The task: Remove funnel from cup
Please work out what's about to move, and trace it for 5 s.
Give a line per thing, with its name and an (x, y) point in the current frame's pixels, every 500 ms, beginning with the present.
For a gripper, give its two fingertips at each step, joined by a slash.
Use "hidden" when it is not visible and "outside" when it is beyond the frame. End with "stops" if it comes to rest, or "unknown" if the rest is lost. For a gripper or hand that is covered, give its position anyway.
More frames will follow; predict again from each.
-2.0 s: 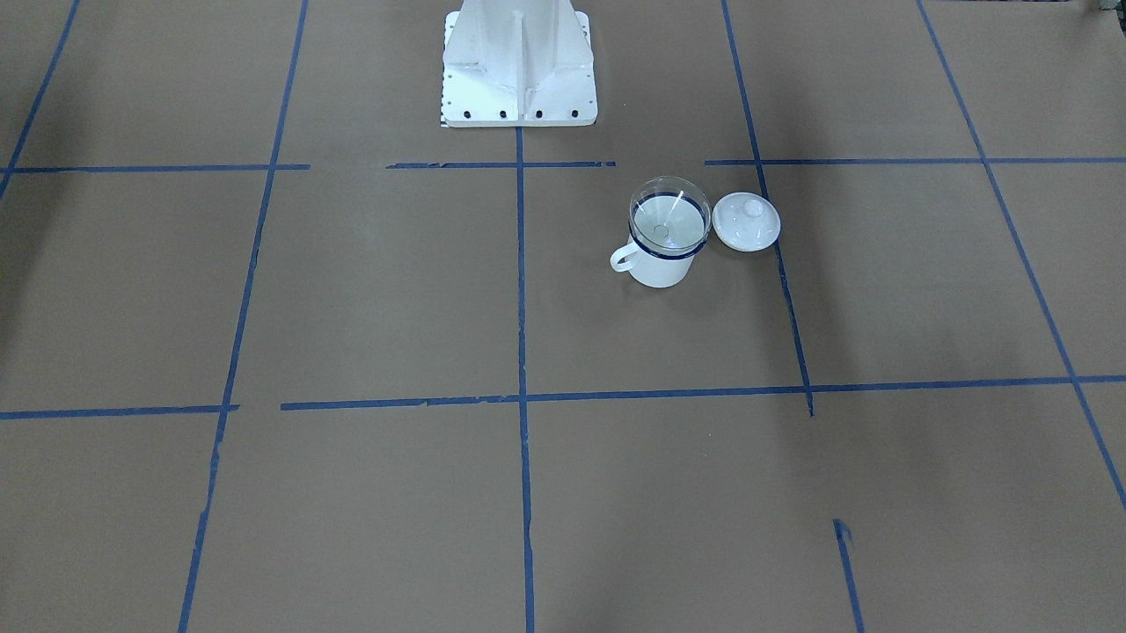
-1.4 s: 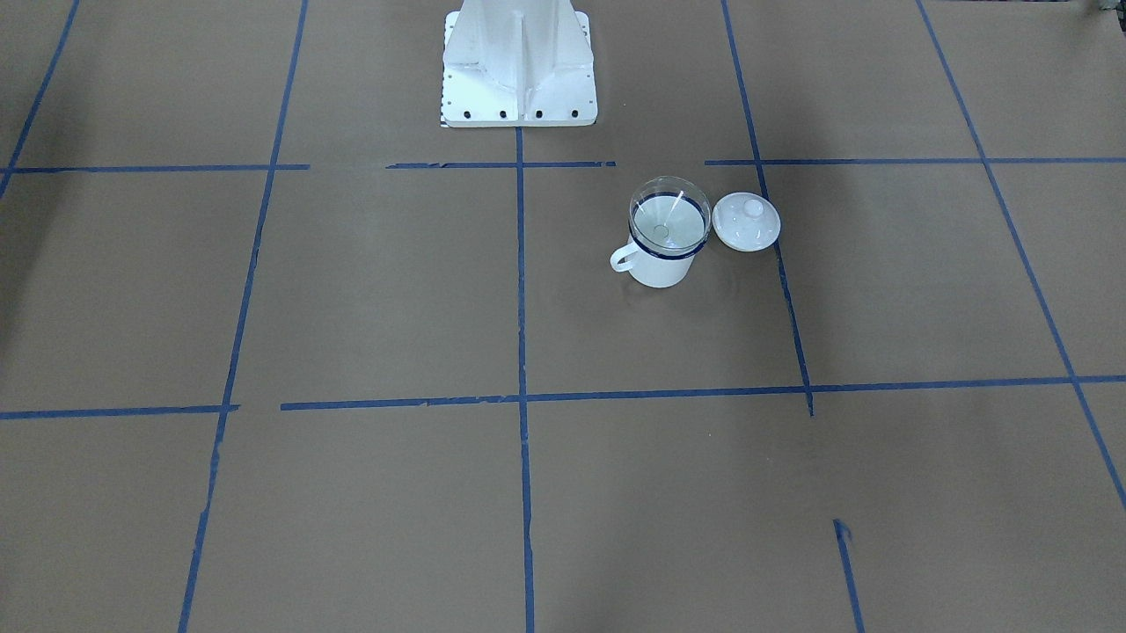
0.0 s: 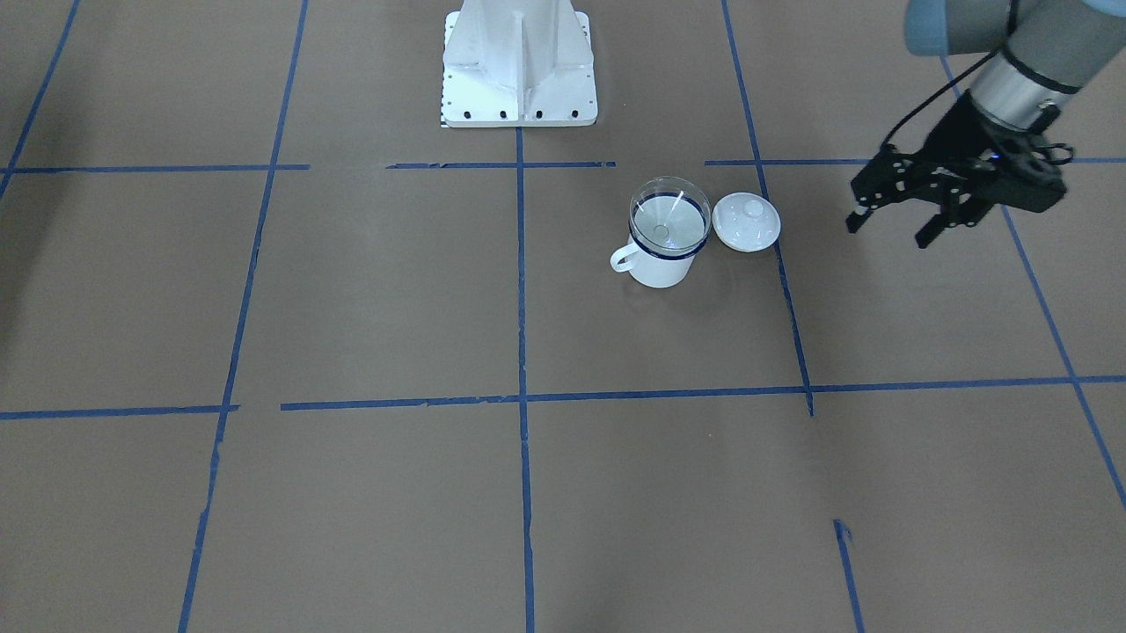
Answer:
clear plastic funnel: (669, 218) (669, 218) (669, 218) (684, 206) (698, 195) (707, 207) (700, 292) (719, 425) (726, 465) stops
robot's left gripper: (914, 246)/(849, 232) (716, 221)/(652, 224) (665, 230)/(608, 238) (639, 242)/(624, 244) (636, 225)/(633, 225) (674, 208)/(671, 209) (685, 368)/(684, 369) (724, 468)/(723, 469) (732, 468)/(731, 480) (728, 382)/(695, 400) (788, 269)/(731, 268)

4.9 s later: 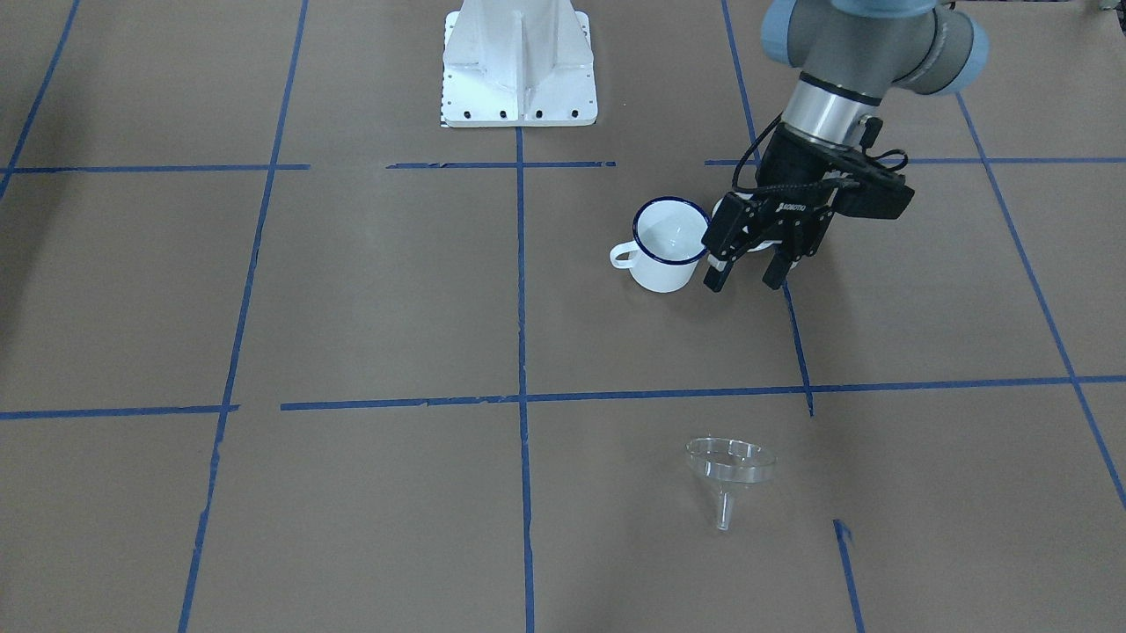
robot's left gripper: (766, 292)/(711, 295) (831, 220)/(771, 211) (808, 202)/(749, 200) (792, 207)/(738, 211) (767, 222)/(730, 224) (769, 222)/(733, 224) (774, 220)/(738, 222) (770, 220)/(741, 221) (776, 211)/(754, 211) (810, 185)/(787, 183) (757, 204)/(734, 202)

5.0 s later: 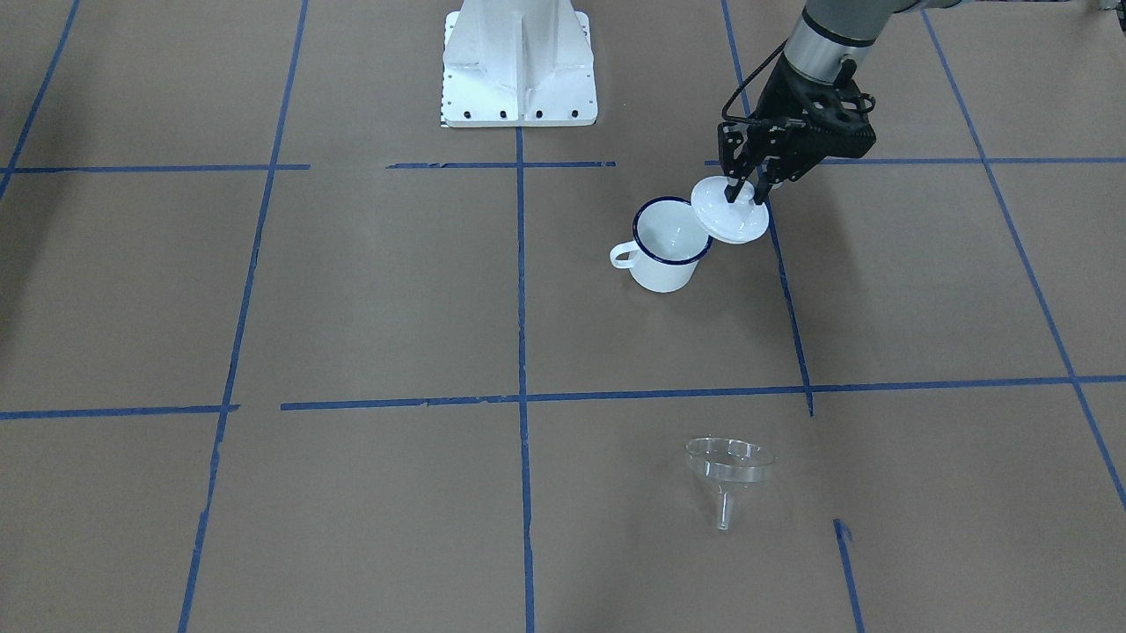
white round lid: (730, 209) (704, 217) (685, 222) (681, 222) (677, 223) stops
robot's left gripper: (754, 205)/(730, 204) (715, 215)/(691, 217) (706, 217)/(682, 218) (699, 219)/(676, 220) (696, 220)/(673, 221) (696, 222)/(674, 224) (696, 225)/(673, 226) (713, 215)/(656, 218) (786, 221)/(719, 214) (1022, 232)/(946, 214) outside/(1114, 202)

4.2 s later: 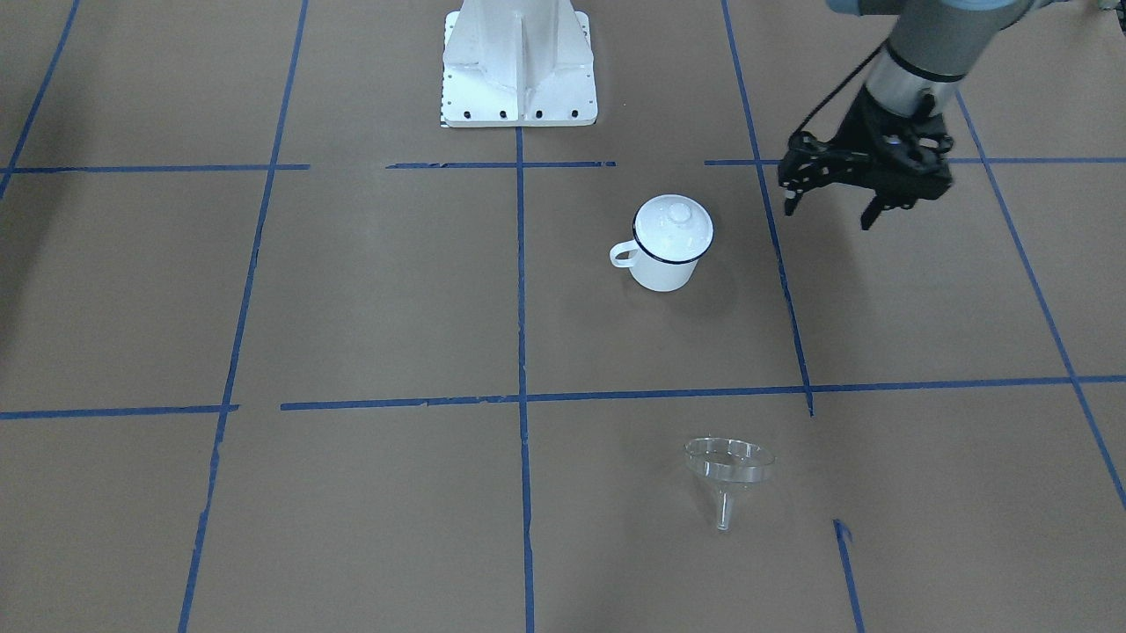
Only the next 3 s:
robot's left gripper: (859, 229)/(790, 216) (1120, 228)/(1041, 210) outside outside stops

